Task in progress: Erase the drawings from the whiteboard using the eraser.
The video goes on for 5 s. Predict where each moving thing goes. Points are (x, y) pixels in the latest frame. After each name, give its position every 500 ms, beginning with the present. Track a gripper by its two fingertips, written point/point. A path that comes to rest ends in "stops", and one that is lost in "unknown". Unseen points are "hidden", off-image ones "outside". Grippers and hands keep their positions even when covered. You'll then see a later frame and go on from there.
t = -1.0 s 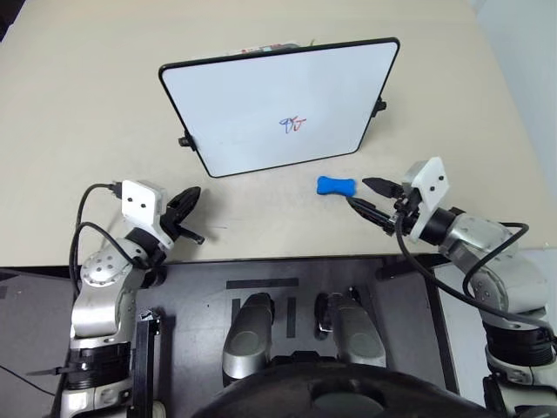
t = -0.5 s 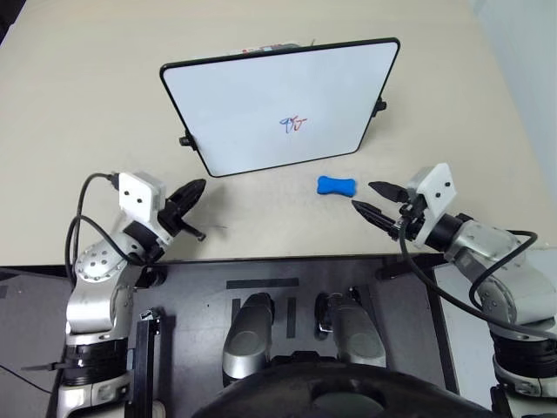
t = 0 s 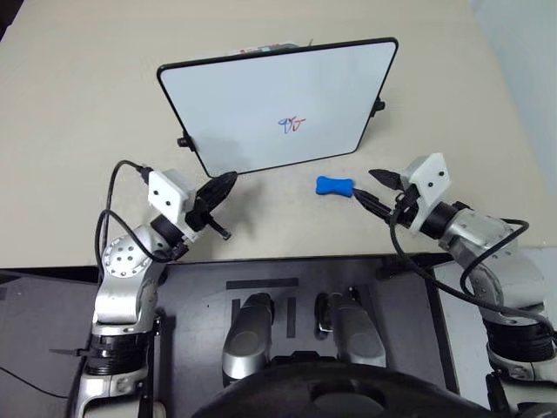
blue bone-shaped eraser: (336, 186) (336, 186) (337, 185) (337, 181) (336, 183) (334, 186) (334, 186) (334, 183) (327, 169) (316, 146) (305, 122)
left gripper: (237, 172)/(234, 176) (239, 174)/(236, 177) (240, 176)/(237, 179) stops
right gripper: (352, 189)/(368, 172) (336, 193)/(350, 174) (328, 195)/(340, 176) (329, 194)/(340, 174) (327, 195)/(339, 175) (330, 185)/(341, 161) (326, 199)/(338, 179) (325, 199)/(337, 179) (322, 178)/(329, 168) (312, 154)/(318, 146) (303, 130)/(307, 124)

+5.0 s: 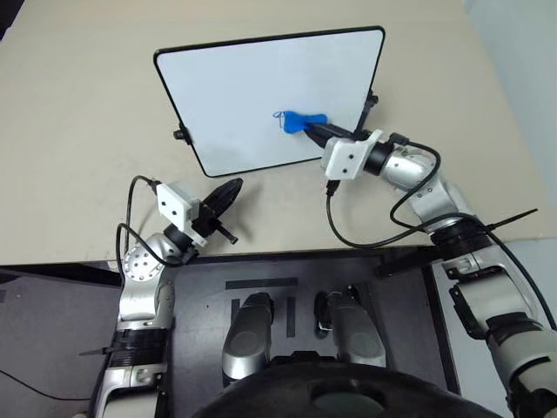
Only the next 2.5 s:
blue bone-shaped eraser: (305, 122) (299, 134) (294, 138) (295, 144) (337, 178) (364, 199)
left gripper: (242, 179)/(239, 182) (241, 179)/(239, 183) (241, 179)/(239, 182) (242, 179)/(239, 182) (235, 175)/(233, 179) (226, 171)/(224, 174)
right gripper: (303, 130)/(307, 124) (298, 140)/(301, 135) (292, 144)/(296, 138) (293, 150)/(297, 145) (332, 186)/(339, 173) (351, 208)/(364, 183)

